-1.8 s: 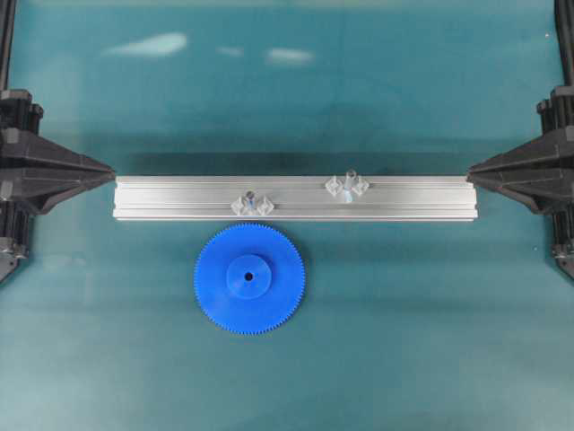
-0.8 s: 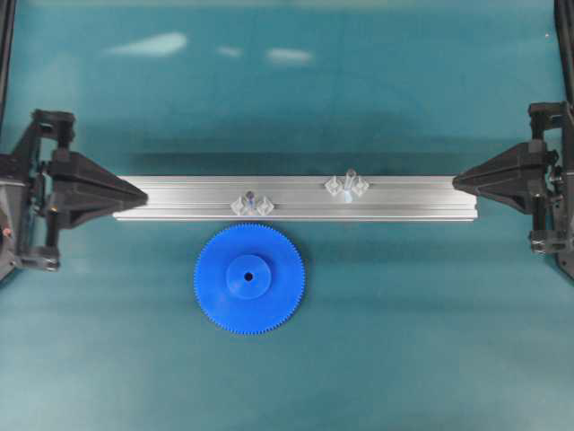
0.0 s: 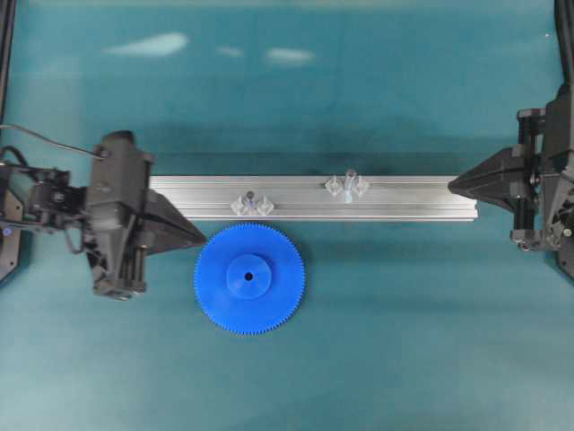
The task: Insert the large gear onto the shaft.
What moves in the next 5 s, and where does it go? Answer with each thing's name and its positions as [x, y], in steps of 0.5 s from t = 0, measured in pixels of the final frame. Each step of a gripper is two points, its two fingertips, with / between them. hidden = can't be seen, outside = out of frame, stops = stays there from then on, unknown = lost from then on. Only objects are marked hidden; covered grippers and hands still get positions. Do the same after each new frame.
left gripper: [206, 238]/[206, 242] [238, 252]/[238, 256] [250, 260]/[249, 265] [252, 263]/[251, 268] [250, 264]/[249, 270] [252, 264]/[250, 276] [251, 247]/[247, 295] [252, 250]/[246, 301] stops
right gripper: [448, 184]/[448, 188] [451, 178]/[451, 182] [455, 177]/[455, 181] [456, 177]/[456, 181] [459, 178]/[459, 181] [461, 179]/[461, 182] [464, 180]/[464, 183] stops

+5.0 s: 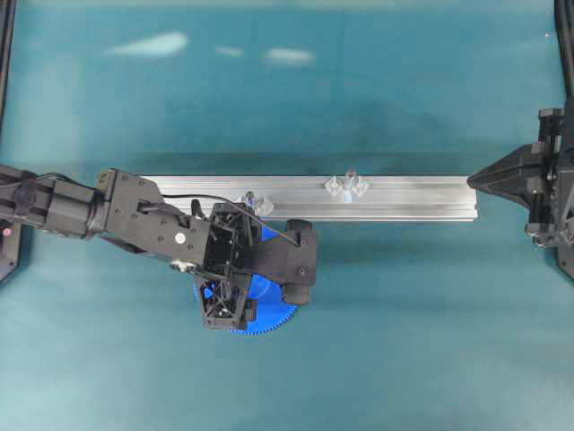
large blue gear: [249, 278] [247, 278] [244, 279] [250, 280] [271, 259] [298, 222] [324, 184] [340, 167] [346, 170] [350, 176] [353, 175]
left gripper: [251, 254]/[246, 299] [249, 255]/[244, 299] [246, 256]/[241, 300] [253, 256]/[247, 300] [274, 235]/[268, 280] [300, 196]/[294, 243] [327, 158]/[321, 207] [343, 140]/[339, 189] [348, 145]/[346, 192] [352, 151]/[350, 197] [354, 150]/[353, 196]

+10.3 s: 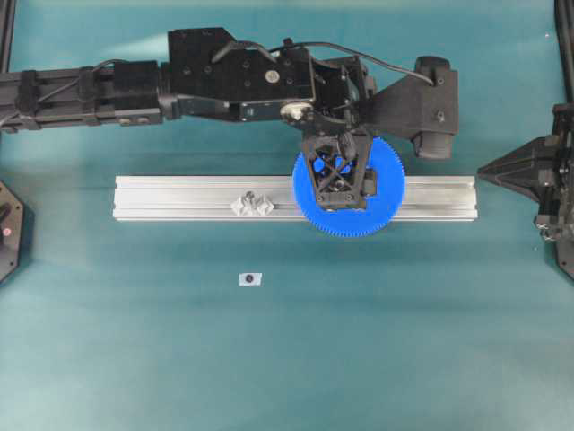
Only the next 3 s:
right gripper: [476, 171]/[476, 174] [476, 171]/[476, 174] [476, 171]/[476, 174] [476, 171]/[476, 174] [477, 171]/[477, 174] [479, 178]/[479, 182] [480, 187]/[480, 191]

